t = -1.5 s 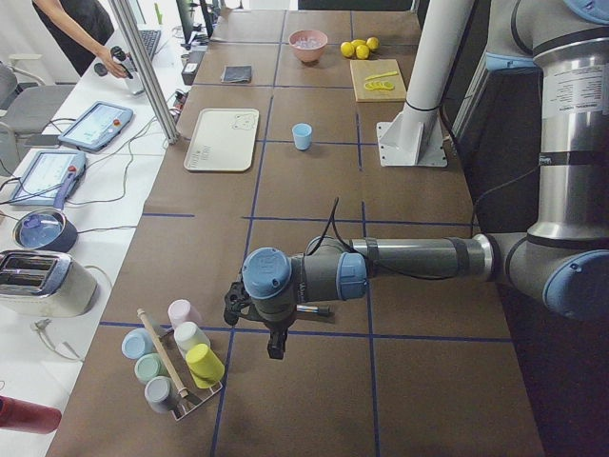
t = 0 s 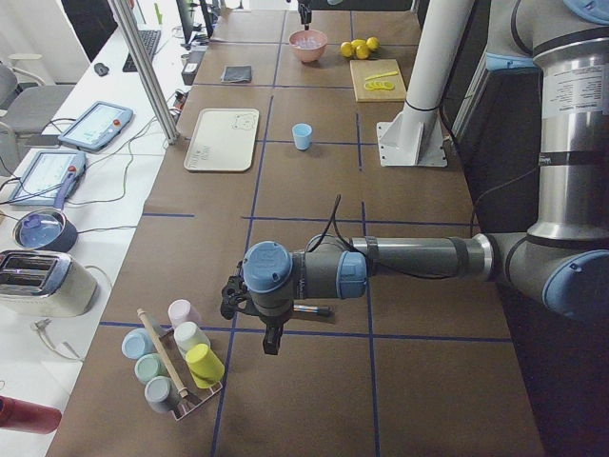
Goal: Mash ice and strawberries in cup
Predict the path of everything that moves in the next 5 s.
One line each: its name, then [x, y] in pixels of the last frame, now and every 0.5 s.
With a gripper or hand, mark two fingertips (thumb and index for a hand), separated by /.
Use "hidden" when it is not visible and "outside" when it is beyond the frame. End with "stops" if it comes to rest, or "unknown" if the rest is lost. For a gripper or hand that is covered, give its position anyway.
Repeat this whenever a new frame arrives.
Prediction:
robot's right gripper: [307, 32]/[303, 26] [309, 37]/[306, 32] [311, 39]/[308, 35] [312, 41]/[309, 36] [313, 43]/[310, 38] [313, 43]/[310, 39] [311, 41]/[310, 39] [310, 28]/[309, 26] [300, 19]/[299, 17] [293, 39]/[292, 37] [297, 84]/[297, 82]

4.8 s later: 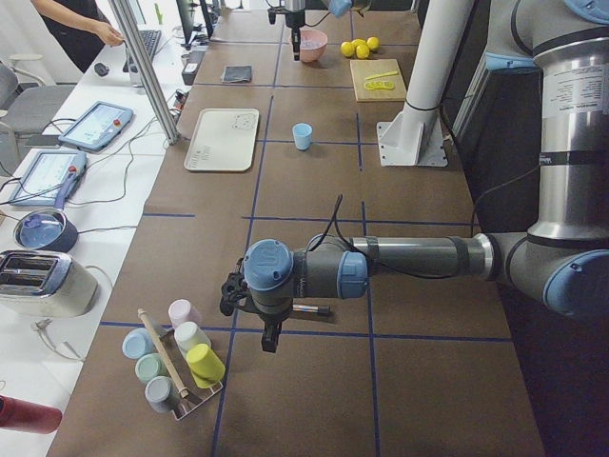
human hand: [122, 36]/[123, 42] [128, 50]/[130, 57] [121, 47]/[118, 54] [112, 41]/[106, 47] [103, 35]/[96, 39] [95, 28]/[87, 31] [98, 27]/[97, 32] outside outside outside outside
robot's left gripper: [274, 343]/[281, 307] [274, 345]/[282, 309] [275, 347]/[283, 310] [275, 346]/[282, 310] [274, 344]/[282, 308] [273, 343]/[281, 307] [271, 340]/[279, 304] [268, 334]/[277, 299] stops
robot's right gripper: [296, 62]/[296, 60] [298, 104]/[298, 101] [299, 121]/[299, 117] [300, 126]/[300, 123] [300, 128]/[301, 119] [297, 124]/[299, 111] [290, 81]/[290, 71] [296, 49]/[294, 39] [305, 35]/[302, 26] [309, 39]/[306, 30] [310, 44]/[308, 35]

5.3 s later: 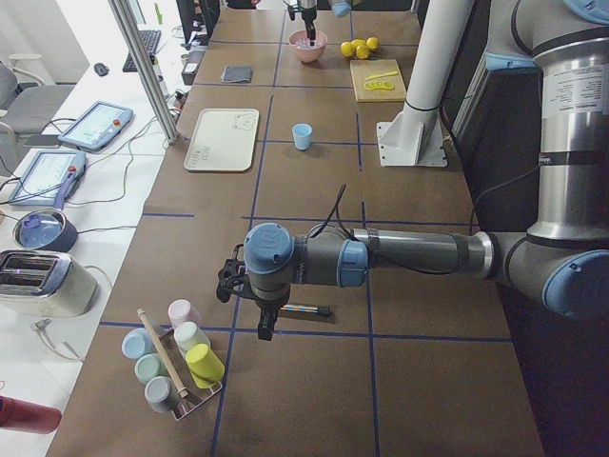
robot's right gripper: [312, 48]/[309, 40] [314, 48]/[311, 42] [316, 50]/[314, 45] [317, 51]/[315, 45] [317, 50]/[314, 45] [316, 51]/[314, 45] [316, 50]/[314, 45] [314, 47]/[313, 45] [311, 38]/[310, 36] [305, 31]/[304, 28] [302, 53]/[301, 51]

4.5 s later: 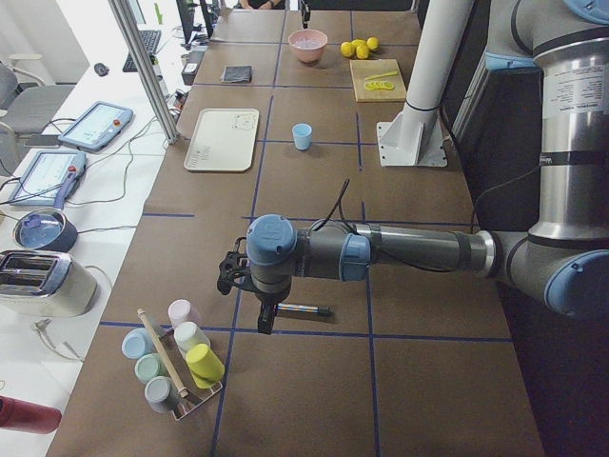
robot's left gripper: [268, 326]/[277, 291] [266, 323]/[276, 288] [267, 325]/[276, 290] [267, 325]/[276, 290] [266, 325]/[276, 290] [266, 324]/[276, 289] [266, 324]/[276, 289] [266, 323]/[276, 288] [265, 318]/[274, 284] [263, 313]/[274, 279] [263, 311]/[274, 277]
robot's right gripper: [305, 31]/[304, 28] [301, 52]/[301, 50] [305, 95]/[305, 92] [299, 120]/[300, 116] [298, 128]/[299, 124] [302, 132]/[302, 123] [295, 117]/[297, 104] [289, 73]/[289, 62] [292, 38]/[290, 28] [300, 34]/[296, 24] [303, 40]/[299, 30]

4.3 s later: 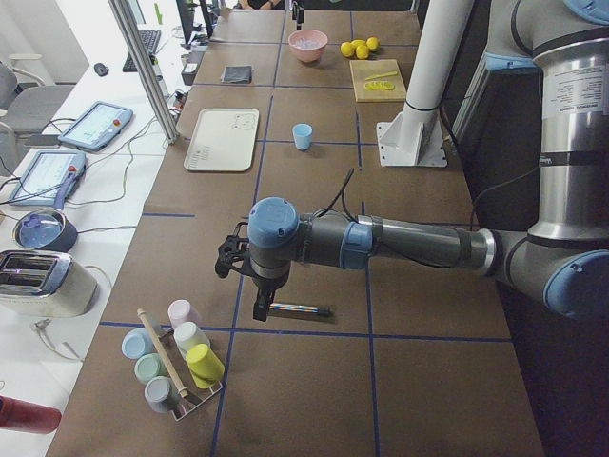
robot's right gripper: [298, 32]/[294, 23] [302, 38]/[298, 29] [304, 42]/[301, 33] [304, 45]/[302, 35] [306, 49]/[303, 41] [306, 49]/[303, 43] [305, 49]/[303, 44] [305, 48]/[303, 44] [303, 43]/[302, 40] [299, 33]/[298, 31] [290, 45]/[290, 43]

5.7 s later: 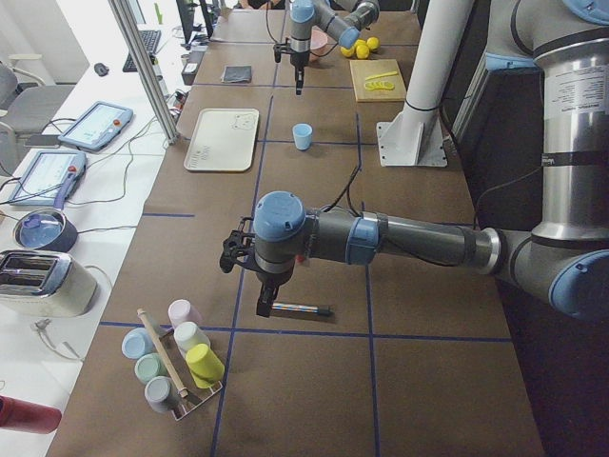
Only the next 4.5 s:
robot's left gripper: [266, 310]/[277, 276] [267, 312]/[277, 278] [267, 313]/[277, 279] [267, 314]/[278, 280] [267, 314]/[278, 280] [267, 314]/[278, 280] [266, 312]/[277, 278] [266, 293]/[276, 262] [273, 275]/[280, 245] [280, 264]/[284, 238]
robot's right gripper: [298, 96]/[297, 93] [302, 120]/[302, 117] [305, 124]/[305, 121] [306, 128]/[305, 124] [305, 129]/[304, 126] [305, 132]/[304, 120] [303, 130]/[303, 116] [287, 110]/[287, 96] [277, 77]/[276, 64] [275, 53]/[274, 42]

